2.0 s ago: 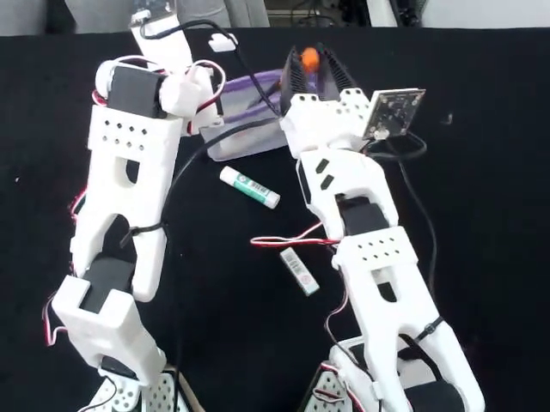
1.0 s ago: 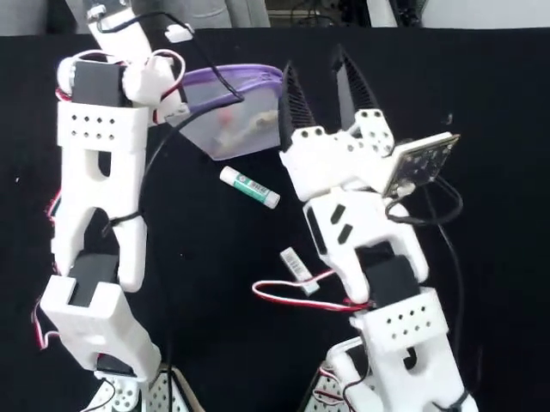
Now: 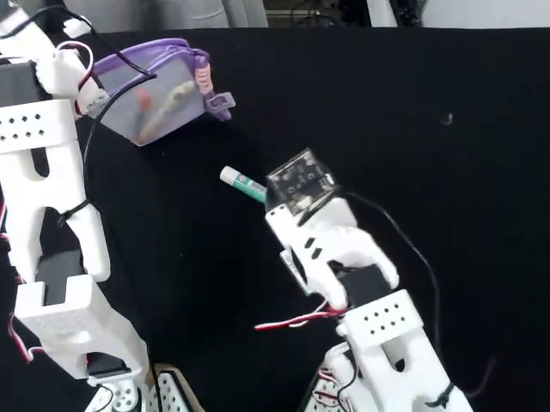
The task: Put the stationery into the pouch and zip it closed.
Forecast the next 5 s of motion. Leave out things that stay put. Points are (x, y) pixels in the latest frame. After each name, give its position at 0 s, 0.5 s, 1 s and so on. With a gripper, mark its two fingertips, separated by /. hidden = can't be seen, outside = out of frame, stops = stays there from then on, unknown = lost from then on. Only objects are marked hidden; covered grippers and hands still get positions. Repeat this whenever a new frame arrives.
translucent purple zip pouch: (153, 91) (152, 90) (159, 91) (178, 93) (196, 94) (226, 99) (262, 122) (265, 122) (264, 120) stops
orange-capped pen: (143, 109) (142, 109) (151, 109) (176, 107) (201, 106) (239, 110) (275, 136) (280, 137) hidden hidden hidden
green and white glue stick: (250, 187) (250, 187) (257, 182) (276, 168) (294, 155) (327, 124) (362, 62) (312, 43) (277, 61) (260, 65) (261, 50)
left gripper: (103, 88)/(99, 81) (103, 88)/(98, 81) (110, 88)/(106, 80) (130, 88)/(126, 79) (149, 87)/(145, 78) (181, 88)/(177, 78) (219, 106)/(216, 95) (225, 108)/(222, 98) (220, 106)/(218, 96) stops
right gripper: (270, 184)/(307, 161) (255, 192)/(284, 169) (254, 193)/(277, 171) (274, 180)/(294, 162) (293, 168)/(311, 153) (326, 139)/(343, 128) (352, 81)/(378, 75) (299, 61)/(327, 59) (264, 79)/(291, 76) (249, 81)/(275, 73) (249, 60)/(276, 56)

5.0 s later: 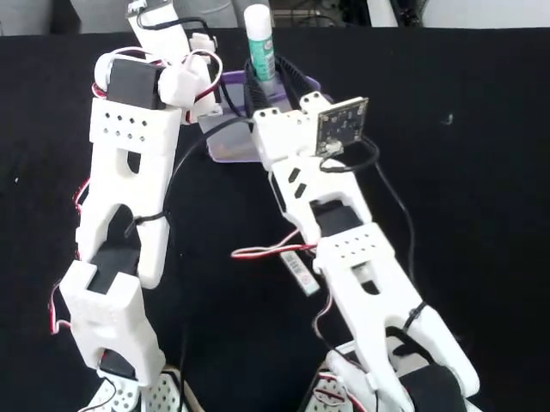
translucent purple zip pouch: (264, 118) (264, 118) (262, 120) (258, 118) (255, 116) (253, 115) (250, 113) stops
orange-capped pen: hidden hidden hidden hidden hidden (276, 122) (273, 119) (270, 117) (269, 118) (267, 117) (264, 116)
green and white glue stick: (261, 50) (261, 59) (258, 62) (272, 71) (271, 82) (257, 89) (254, 81) (251, 74) (246, 75) (245, 71) hidden
left gripper: (219, 106)/(217, 95) (219, 106)/(217, 95) (216, 106)/(214, 95) (210, 103)/(207, 93) (207, 102)/(203, 91) (206, 101)/(202, 91) (203, 100)/(200, 90) stops
right gripper: (249, 60)/(276, 56) (251, 59)/(278, 53) (247, 65)/(273, 59) (262, 76)/(292, 69) (261, 87)/(293, 80) (248, 93)/(280, 87) (245, 85)/(277, 79) (241, 79)/(272, 73) (236, 81)/(264, 73) (233, 77)/(261, 67) (257, 71)/(293, 55)

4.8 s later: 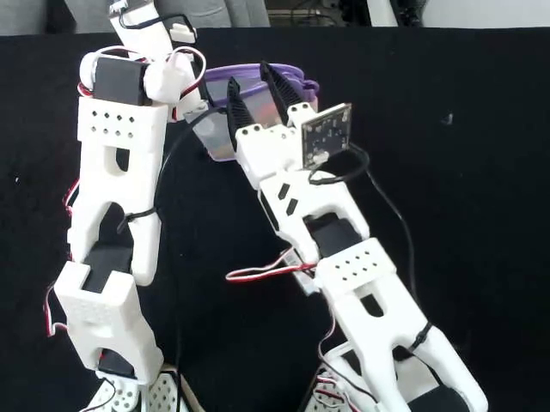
translucent purple zip pouch: (251, 111) (242, 110) (241, 109) (241, 109) (241, 109) (239, 108) (239, 108) (239, 108) (248, 112) (260, 116) (271, 122)
orange-capped pen: (268, 117) (258, 115) (257, 114) (256, 113) (256, 113) (255, 113) (254, 112) (253, 112) (261, 116) (271, 122) hidden
white eraser with barcode: (299, 271) (299, 271) (299, 271) (299, 271) (299, 271) (299, 271) hidden hidden hidden (306, 167) (309, 125)
left gripper: (205, 100)/(201, 89) (193, 98)/(190, 88) (192, 98)/(188, 88) (191, 98)/(187, 88) (191, 98)/(187, 88) (190, 97)/(186, 88) (189, 97)/(186, 88) (189, 97)/(186, 88) (200, 100)/(197, 91) (215, 105)/(212, 95) (231, 114)/(229, 104)
right gripper: (232, 78)/(264, 61) (294, 61)/(336, 47) (306, 124)/(346, 104) (303, 180)/(342, 158) (293, 226)/(330, 205) (292, 261)/(325, 241) (288, 277)/(319, 256) (290, 278)/(310, 264) (291, 233)/(311, 222) (292, 178)/(315, 168) (294, 121)/(321, 112)

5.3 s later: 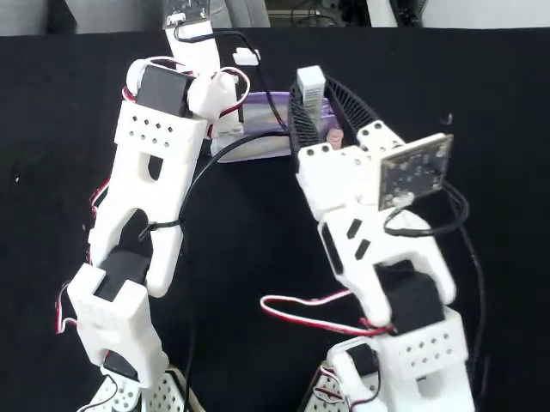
white eraser with barcode: (312, 93) (298, 94) (284, 94) (284, 88) (282, 101) (290, 103) (299, 100) (287, 105) (275, 109) (265, 97) (260, 101)
right gripper: (295, 86)/(326, 78) (282, 89)/(312, 82) (269, 92)/(298, 86) (270, 85)/(297, 79) (269, 96)/(297, 89) (273, 102)/(313, 88) (279, 105)/(317, 94) (271, 113)/(302, 102) (262, 121)/(288, 111) (255, 109)/(276, 99) (253, 113)/(272, 103)

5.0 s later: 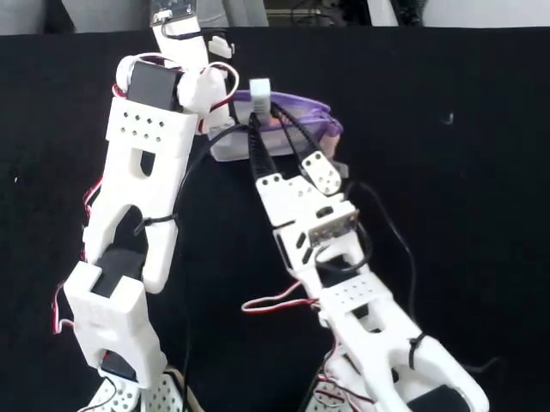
right gripper: (253, 113)/(272, 103) (251, 109)/(292, 87) (276, 104)/(323, 88) (320, 112)/(369, 100) (331, 130)/(376, 117) (319, 145)/(357, 133) (309, 153)/(342, 142) (306, 140)/(339, 129) (311, 131)/(342, 121) (315, 125)/(341, 118) (319, 119)/(339, 115)

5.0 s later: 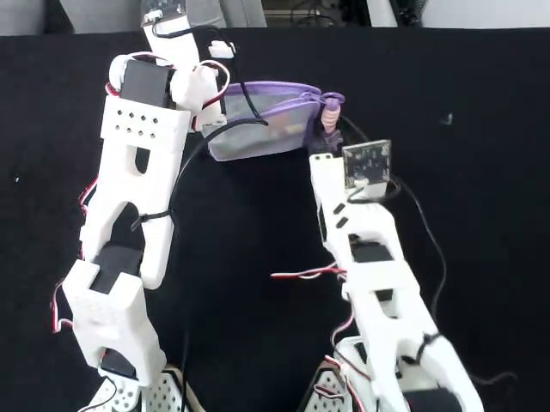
translucent purple zip pouch: (266, 119) (266, 120) (265, 121) (263, 122) (262, 124) (262, 124) (259, 119) (254, 121) (246, 125) (233, 124) (229, 151)
orange-capped pen: (277, 127) (277, 129) (277, 130) (276, 130) (276, 135) (278, 136) (277, 129) (275, 133) (272, 141) (262, 141) hidden
left gripper: (224, 113)/(223, 103) (224, 113)/(223, 103) (224, 114)/(223, 103) (223, 114)/(221, 104) (221, 116)/(222, 101) (223, 111)/(227, 90) (216, 109)/(216, 90) (205, 125)/(201, 111) (200, 137)/(196, 125) (192, 124)/(187, 112) (175, 130)/(170, 117)
right gripper: (319, 119)/(339, 115) (316, 119)/(348, 112) (314, 121)/(345, 113) (310, 123)/(330, 119) (308, 132)/(328, 128) (309, 143)/(330, 139) (306, 145)/(328, 138) (301, 151)/(323, 143) (289, 163)/(311, 154) (266, 181)/(284, 170) (245, 206)/(262, 188)

